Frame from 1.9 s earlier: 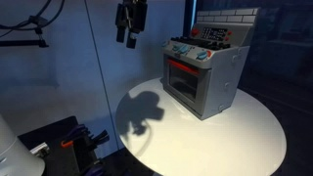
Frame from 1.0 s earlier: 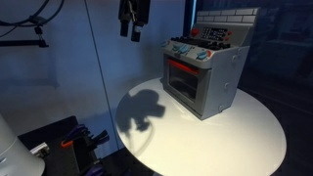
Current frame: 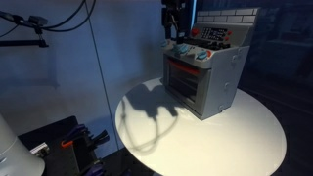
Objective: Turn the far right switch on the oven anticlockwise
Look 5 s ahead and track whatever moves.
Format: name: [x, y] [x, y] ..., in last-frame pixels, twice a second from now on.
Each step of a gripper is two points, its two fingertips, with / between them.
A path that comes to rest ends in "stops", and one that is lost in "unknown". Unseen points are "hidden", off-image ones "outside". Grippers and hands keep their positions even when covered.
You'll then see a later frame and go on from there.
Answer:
gripper: [179, 44]/[169, 40] [191, 48]/[182, 42] [191, 49]/[182, 43] [196, 50]/[187, 44] [199, 54]/[190, 46] [201, 56]/[193, 46] [201, 55]/[195, 44] stops

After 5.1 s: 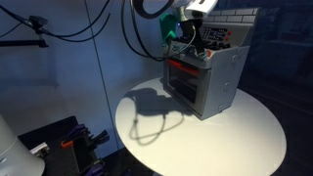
gripper: [201, 56]/[196, 43] [201, 56]/[197, 44] [202, 56]/[198, 46] [202, 56]/[199, 48] [203, 55]/[202, 52] stops

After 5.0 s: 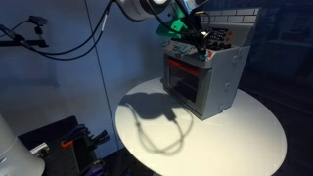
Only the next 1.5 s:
gripper: [204, 54]/[202, 53] [216, 46]/[205, 44] [212, 46]/[195, 43] [194, 48]/[179, 43]

